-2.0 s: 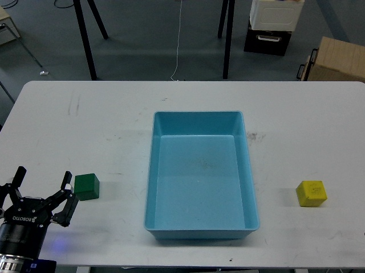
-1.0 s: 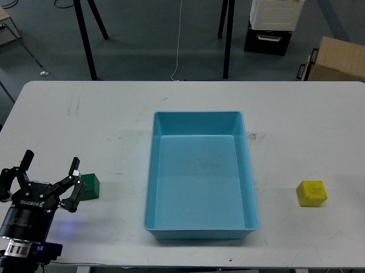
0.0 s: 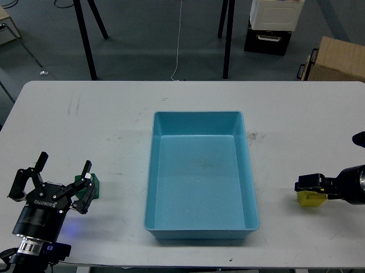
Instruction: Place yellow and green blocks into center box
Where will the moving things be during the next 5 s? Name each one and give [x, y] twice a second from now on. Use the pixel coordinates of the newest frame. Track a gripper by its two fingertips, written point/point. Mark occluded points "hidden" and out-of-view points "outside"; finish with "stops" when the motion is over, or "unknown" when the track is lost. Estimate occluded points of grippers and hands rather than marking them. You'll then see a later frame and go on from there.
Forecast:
yellow block: [311, 193] [306, 193] [301, 160] [220, 154] [199, 167] [195, 174] stops
left gripper: [44, 154]/[88, 162] [46, 159]/[89, 166] [48, 158]/[91, 165] [56, 157]/[99, 165] [58, 155]/[101, 165] [60, 152]/[102, 163] [60, 150]/[103, 161] [59, 149]/[102, 160] [54, 149]/[98, 159] [35, 146]/[79, 153] [0, 138]/[43, 140]
right gripper: [296, 188]/[299, 181] [287, 191]/[289, 183] [285, 158]/[289, 151] [203, 157]/[202, 150] [180, 163]/[178, 156] [168, 132]/[166, 126] [220, 83]/[213, 54] [311, 65]/[313, 31] [347, 130]/[364, 112] [338, 181]/[364, 170] [346, 180]/[364, 170]

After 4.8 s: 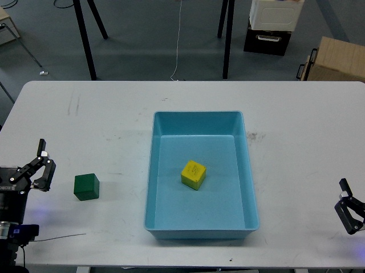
green block: [87, 187] [87, 187] [87, 187] [87, 187] [87, 187] [87, 187] [81, 187] [85, 161] [156, 133] [199, 139] [196, 156]
left gripper: [0, 138]/[43, 140] outside [116, 5]/[120, 10] [148, 93]/[151, 100] [118, 137]/[120, 144] [100, 170]/[102, 176] [94, 178]/[92, 183] [99, 154]/[93, 158] [173, 128]/[167, 134] [220, 136]/[214, 143] [216, 155]/[210, 161]
right gripper: [343, 180]/[364, 170] [352, 179]/[364, 168] [349, 175]/[364, 164] [350, 177]/[364, 167] [348, 179]/[364, 168] [347, 180]/[364, 170] [346, 181]/[364, 171] [346, 182]/[364, 172] [349, 184]/[364, 174] [352, 187]/[364, 177] [352, 189]/[364, 179]

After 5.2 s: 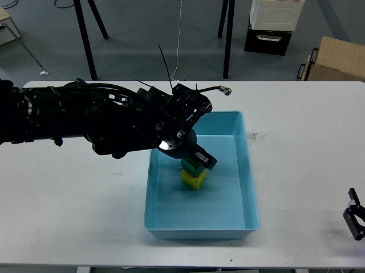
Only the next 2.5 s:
left gripper: [215, 161]/[209, 167] [252, 60]/[255, 69] outside outside outside [0, 161]/[47, 162]
right gripper: [352, 190]/[364, 180] [351, 189]/[364, 179] [354, 176]/[364, 166] [349, 173]/[364, 163] [344, 178]/[364, 168] [340, 182]/[364, 171]

